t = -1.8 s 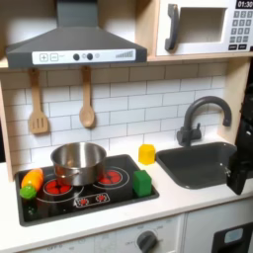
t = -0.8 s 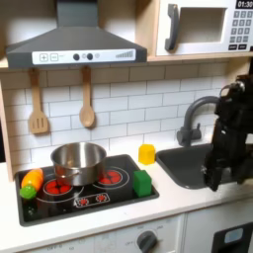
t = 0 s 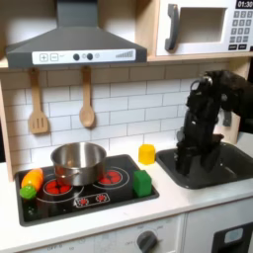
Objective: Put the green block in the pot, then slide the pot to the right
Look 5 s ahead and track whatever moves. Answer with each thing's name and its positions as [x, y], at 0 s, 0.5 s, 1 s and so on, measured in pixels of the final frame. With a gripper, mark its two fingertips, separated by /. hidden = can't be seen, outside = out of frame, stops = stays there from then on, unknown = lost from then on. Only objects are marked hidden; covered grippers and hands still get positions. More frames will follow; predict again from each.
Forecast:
gripper: [183, 173]/[202, 167] [169, 169]/[188, 163] [154, 166]/[173, 161] [143, 166]/[162, 161] [137, 167]/[157, 163] [133, 171]/[152, 167] [131, 175]/[150, 170] [132, 177]/[151, 173] [131, 182]/[150, 178] [131, 187]/[150, 183] [131, 191]/[150, 187]

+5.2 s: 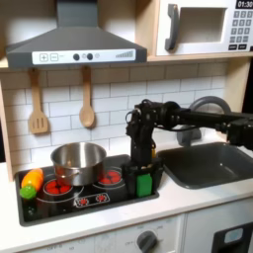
green block: [142, 183] [143, 183] [145, 182] [137, 162] [128, 142] [115, 140] [101, 138] [90, 136] [88, 136] [76, 163] [73, 168]
gripper: [131, 192]/[149, 188] [135, 191]/[145, 189] [136, 188]/[146, 186] [132, 166]/[142, 164] [117, 147]/[127, 146] [99, 142]/[109, 140] [86, 140]/[96, 138] [78, 140]/[88, 139] [75, 139]/[86, 138] [70, 142]/[89, 139] [72, 149]/[90, 147]

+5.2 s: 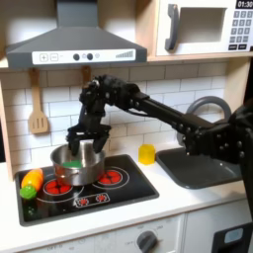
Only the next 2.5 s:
green block: [73, 168] [73, 168] [80, 169] [90, 169] [101, 170] [109, 171]
silver pot: [79, 164] [79, 164] [87, 164] [97, 164] [108, 165] [117, 166]
gripper: [72, 152]/[91, 149] [74, 158]/[93, 156] [79, 167]/[98, 164] [92, 165]/[110, 162] [105, 164]/[124, 162] [116, 165]/[135, 162]

